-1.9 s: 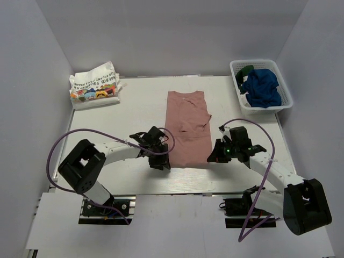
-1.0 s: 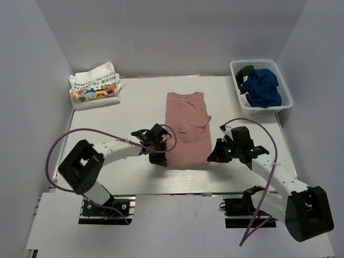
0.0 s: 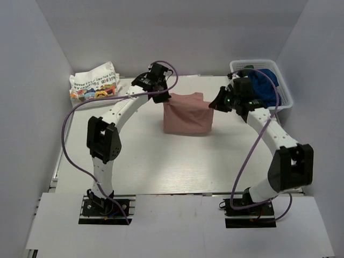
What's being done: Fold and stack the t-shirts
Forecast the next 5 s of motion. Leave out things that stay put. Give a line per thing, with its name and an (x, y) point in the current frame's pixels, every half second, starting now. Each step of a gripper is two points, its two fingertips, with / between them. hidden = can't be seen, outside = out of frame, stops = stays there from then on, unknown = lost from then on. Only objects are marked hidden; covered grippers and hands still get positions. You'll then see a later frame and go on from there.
dusty pink t-shirt: (188, 114) (187, 111) (187, 108) (185, 119) (182, 140) (181, 147) stops
robot's left gripper: (167, 100)/(167, 100) (166, 89)/(175, 87) (164, 90)/(177, 88) (171, 104)/(185, 103) (161, 141)/(176, 141) (149, 133)/(166, 131) (147, 136)/(164, 134) (145, 135)/(162, 133) (143, 135)/(159, 132) stops
robot's right gripper: (210, 106)/(210, 106) (205, 87)/(207, 88) (203, 87)/(214, 92) (189, 102)/(200, 105) (184, 147)/(196, 147) (193, 143)/(207, 141) (200, 142)/(201, 142) (193, 136)/(193, 136) (199, 143)/(199, 143) (198, 140)/(203, 140) (199, 146)/(205, 145)

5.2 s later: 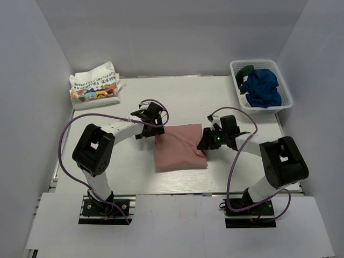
dusty pink t-shirt: (180, 148) (177, 148) (177, 148) (177, 148) (178, 147) (181, 147) (182, 147) (186, 146) (170, 126) (145, 103) (123, 89)
robot's left gripper: (142, 136)/(159, 133) (143, 136)/(159, 133) (142, 139)/(158, 135) (141, 140)/(158, 136) (140, 139)/(157, 135) (142, 141)/(158, 138) (150, 147)/(165, 144) (168, 144)/(168, 144) (152, 118)/(152, 118) (130, 86)/(130, 86) (109, 71)/(109, 71)
robot's right gripper: (197, 147)/(201, 147) (195, 147)/(195, 147) (190, 146)/(200, 145) (189, 145)/(198, 143) (198, 141)/(198, 141) (189, 140)/(201, 141) (193, 134)/(206, 134) (198, 134)/(212, 134) (204, 131)/(219, 131) (202, 129)/(218, 129) (200, 127)/(215, 128)

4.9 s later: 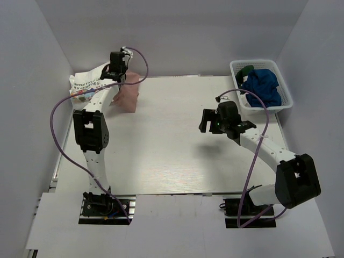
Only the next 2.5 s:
dusty pink t-shirt: (125, 91) (114, 78) (104, 73) (101, 75) stops
robot's left gripper: (112, 75)/(112, 75) (98, 62)/(98, 62) (79, 59)/(79, 59) (76, 67)/(83, 68) (65, 72)/(82, 72) (93, 82)/(111, 83)
robot's right gripper: (200, 127)/(215, 127) (198, 127)/(214, 128) (195, 126)/(210, 127) (192, 125)/(207, 126) (192, 125)/(206, 126) (191, 129)/(205, 130)

